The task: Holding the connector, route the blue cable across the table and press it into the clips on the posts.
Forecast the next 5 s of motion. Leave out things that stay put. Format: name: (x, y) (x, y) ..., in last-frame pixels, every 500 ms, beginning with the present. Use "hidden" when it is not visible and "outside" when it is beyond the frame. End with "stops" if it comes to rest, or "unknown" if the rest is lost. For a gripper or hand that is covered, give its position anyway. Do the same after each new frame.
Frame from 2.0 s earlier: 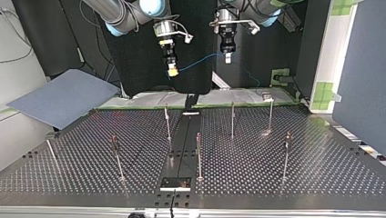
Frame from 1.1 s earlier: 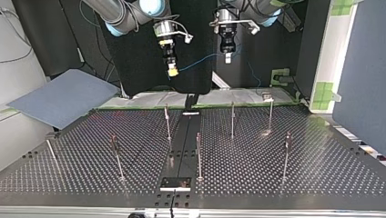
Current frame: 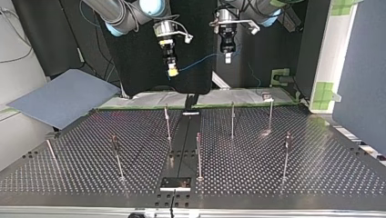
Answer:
blue cable with connector: (224, 59) (224, 59) (224, 59) (224, 59) (224, 59) (225, 59) (227, 59) (231, 61) (236, 68) (242, 76) (250, 86)
robot's left gripper: (228, 62) (228, 62) (228, 62) (228, 62) (228, 62) (228, 62) (228, 62) (240, 60) (239, 72) (249, 82) (262, 90)
robot's right gripper: (174, 72) (174, 72) (174, 72) (174, 72) (174, 72) (176, 72) (176, 62) (184, 71) (195, 85) (200, 92) (207, 100)

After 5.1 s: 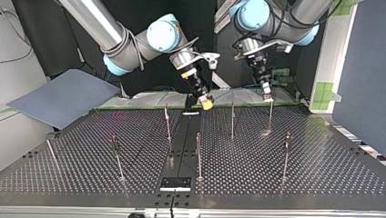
blue cable with connector: (252, 87) (260, 93) (267, 101) (275, 111) (280, 116) (282, 119) (281, 121) (279, 122) (276, 125) (273, 125) (271, 124)
robot's left gripper: (267, 92) (276, 100) (286, 110) (297, 124) (309, 130) (311, 140) (311, 149) (315, 155) (314, 156) (312, 147) (311, 137)
robot's right gripper: (208, 102) (220, 106) (226, 117) (229, 132) (239, 136) (239, 138) (237, 140) (232, 145) (218, 151) (220, 149) (221, 144)

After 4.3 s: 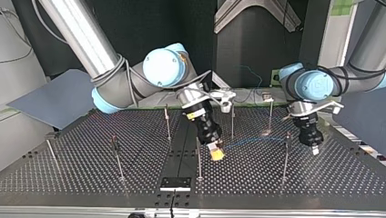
blue cable with connector: (273, 126) (272, 125) (270, 124) (269, 123) (268, 123) (268, 123) (268, 123) (268, 124) (268, 124) (266, 121) (263, 116)
robot's left gripper: (316, 153) (309, 143) (304, 127) (296, 118) (290, 120) (275, 125) (270, 141) (268, 143) (270, 140) (270, 127) (265, 117)
robot's right gripper: (219, 151) (220, 147) (221, 143) (217, 144) (217, 144) (218, 143) (218, 143) (217, 143) (217, 143) (217, 139) (215, 126)

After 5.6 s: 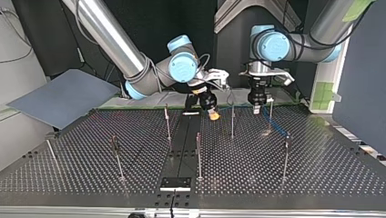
blue cable with connector: (261, 113) (260, 113) (259, 113) (258, 114) (257, 116) (256, 117) (256, 115) (253, 112) (250, 110) stops
robot's left gripper: (256, 113) (251, 107) (249, 107) (247, 112) (248, 120) (252, 120) (250, 111) (244, 104) (233, 96) (224, 101) (216, 107)
robot's right gripper: (215, 112) (211, 111) (211, 109) (208, 113) (201, 116) (199, 117) (199, 117) (198, 116) (193, 117) stops

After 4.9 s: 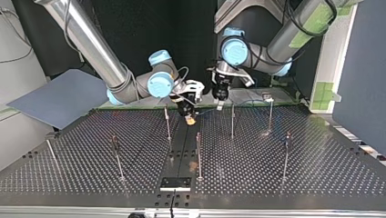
blue cable with connector: (249, 111) (249, 113) (248, 114) (247, 114) (246, 115) (243, 116) (239, 118) (236, 120) (233, 122) (231, 123) (229, 126)
robot's left gripper: (217, 106) (214, 111) (212, 116) (211, 115) (212, 120) (213, 122) (215, 127) (220, 140) (217, 138) (218, 147) (221, 157)
robot's right gripper: (192, 117) (192, 117) (192, 117) (190, 118) (187, 123) (181, 124) (173, 133) (164, 141) (165, 138) (159, 140) (151, 143)

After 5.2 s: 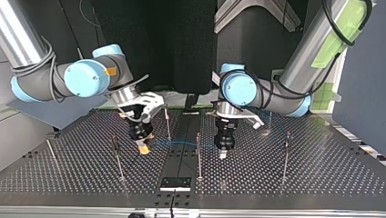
blue cable with connector: (228, 126) (227, 126) (226, 125) (225, 124) (223, 123) stops
robot's left gripper: (223, 157) (219, 151) (216, 145) (217, 130) (203, 125) (183, 123) (169, 127) (174, 150) (173, 152) (174, 148) (176, 147)
robot's right gripper: (148, 145) (146, 146) (143, 146) (140, 147) (135, 149) (130, 152) (131, 152) (129, 152) (130, 152) (131, 152) (134, 149)

